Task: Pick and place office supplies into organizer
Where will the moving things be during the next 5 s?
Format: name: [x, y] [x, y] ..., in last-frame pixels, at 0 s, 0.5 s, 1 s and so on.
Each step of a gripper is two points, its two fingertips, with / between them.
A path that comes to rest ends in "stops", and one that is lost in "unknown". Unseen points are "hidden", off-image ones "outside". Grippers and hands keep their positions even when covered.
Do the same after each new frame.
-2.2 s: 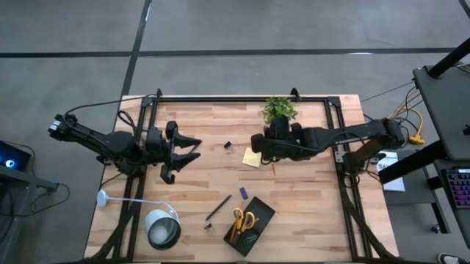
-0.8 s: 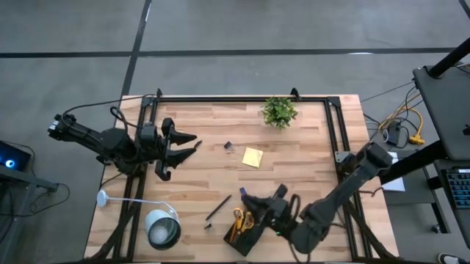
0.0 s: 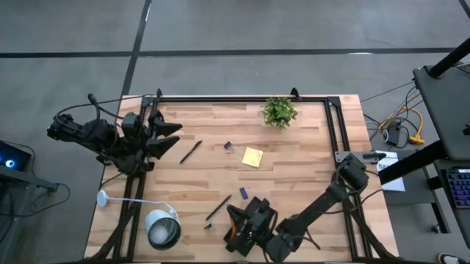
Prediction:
robot's left gripper: [181, 126]/[179, 136] [185, 129]/[184, 139] [188, 129]/[186, 140] [190, 131]/[189, 141] [191, 131]/[190, 141] [188, 128]/[187, 138] [178, 119]/[179, 130] [186, 119]/[188, 129] [189, 120]/[191, 129] [177, 112]/[179, 122] [176, 112]/[178, 122]
robot's right gripper: [227, 205]/[227, 205] [229, 206]/[229, 206] [230, 207]/[231, 206] [224, 214]/[230, 207] [226, 195]/[233, 188] [236, 142]/[244, 137] [252, 149]/[257, 142] [258, 149]/[263, 136] [251, 152]/[255, 136] [245, 154]/[250, 139] [245, 147]/[252, 132]

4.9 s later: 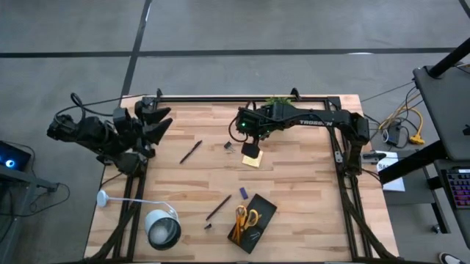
robot's left gripper: [174, 111]/[176, 121] [197, 127]/[200, 138] [217, 163]/[217, 175] [216, 163]/[216, 175] [195, 147]/[194, 158] [183, 147]/[182, 157] [190, 154]/[190, 165] [200, 163]/[200, 174] [205, 171]/[205, 181] [204, 175]/[203, 184] [208, 176]/[208, 185]
robot's right gripper: [246, 148]/[252, 132] [243, 147]/[250, 132] [235, 156]/[241, 142] [234, 156]/[240, 142] [234, 156]/[240, 142] [231, 154]/[236, 140] [225, 152]/[230, 138] [226, 152]/[232, 138] [226, 152]/[231, 138] [233, 154]/[239, 140] [240, 163]/[246, 148]

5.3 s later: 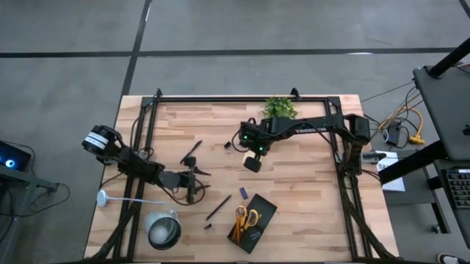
robot's right gripper: [248, 167]/[254, 153] [250, 167]/[254, 152] [250, 168]/[254, 152] [251, 163]/[254, 147] [253, 165]/[256, 149] [250, 169]/[254, 153] [250, 169]/[254, 155] [249, 166]/[253, 155] [249, 162]/[254, 152] [248, 165]/[256, 156] [254, 175]/[263, 165]

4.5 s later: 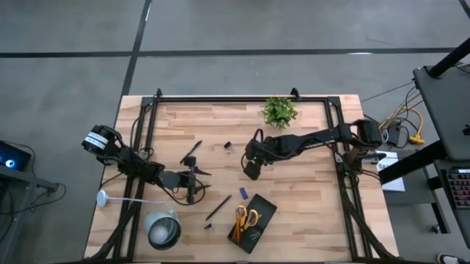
robot's right gripper: [248, 165]/[256, 156] [254, 175]/[263, 165] [259, 196]/[269, 186] [253, 214]/[264, 205] [260, 213]/[271, 204] [260, 215]/[270, 206] [255, 212]/[265, 203] [254, 217]/[265, 203] [254, 206]/[268, 194] [264, 207]/[282, 201] [270, 191]/[288, 184]

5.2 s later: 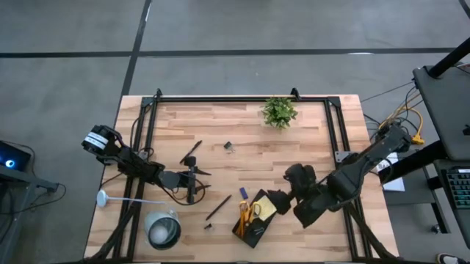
robot's left gripper: [211, 176]/[211, 186] [212, 176]/[211, 185] [216, 178]/[217, 186] [220, 181]/[221, 185] [222, 177]/[222, 180] [208, 147]/[207, 151] [191, 138]/[186, 143] [184, 143]/[177, 148] [184, 144]/[177, 150] stops
robot's right gripper: [267, 189]/[282, 176] [251, 167]/[268, 159] [248, 150]/[266, 145] [241, 171]/[255, 162] [238, 169]/[253, 163] [239, 174]/[250, 168] [234, 183]/[246, 179] [234, 191]/[246, 183] [230, 192]/[241, 185] [236, 197]/[248, 191] [238, 197]/[249, 192]

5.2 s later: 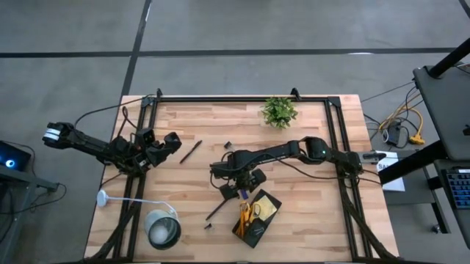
robot's right gripper: [239, 198]/[250, 193] [238, 196]/[248, 192] [239, 193]/[248, 188] [239, 190]/[247, 184] [240, 195]/[249, 190] [240, 200]/[247, 196] [240, 199]/[246, 195] [242, 196]/[244, 195] [237, 192]/[239, 190] [232, 189]/[234, 188] [232, 186]/[235, 185]

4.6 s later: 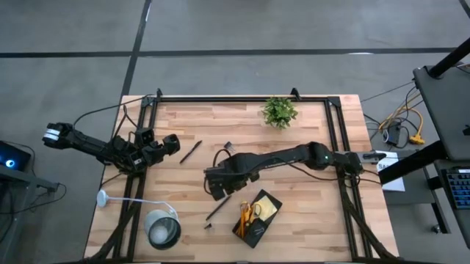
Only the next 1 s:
robot's right gripper: [231, 189]/[234, 188] [233, 186]/[236, 185] [255, 204]/[258, 203]

